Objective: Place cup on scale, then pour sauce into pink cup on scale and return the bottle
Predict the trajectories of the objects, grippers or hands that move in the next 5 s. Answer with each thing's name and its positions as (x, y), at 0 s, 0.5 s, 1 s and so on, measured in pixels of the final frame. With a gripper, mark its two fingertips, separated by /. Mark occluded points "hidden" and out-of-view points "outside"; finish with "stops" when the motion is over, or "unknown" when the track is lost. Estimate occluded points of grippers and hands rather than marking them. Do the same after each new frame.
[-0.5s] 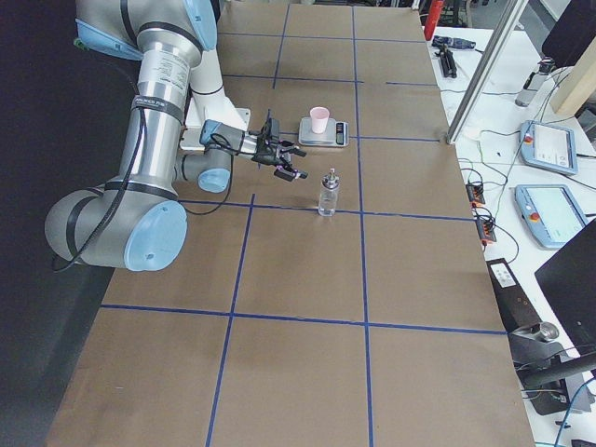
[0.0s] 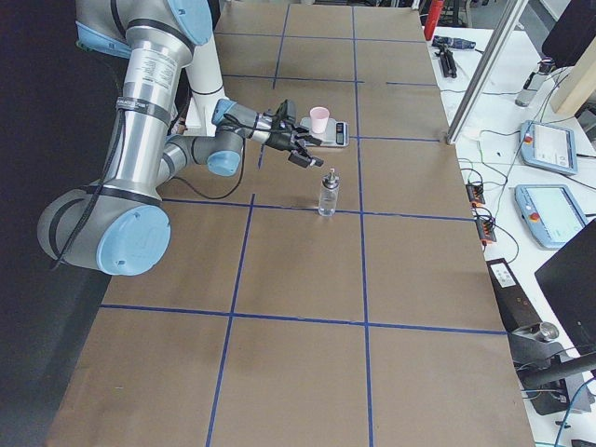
robot's right gripper: (323, 145)/(324, 164) (358, 152)/(361, 173) (376, 184)/(380, 209) (350, 224)/(359, 252) (336, 261)/(346, 292) (325, 286)/(331, 319) (324, 289)/(329, 322) (326, 290)/(331, 323) (327, 291)/(332, 324) (339, 288)/(340, 321) (345, 291)/(345, 325)

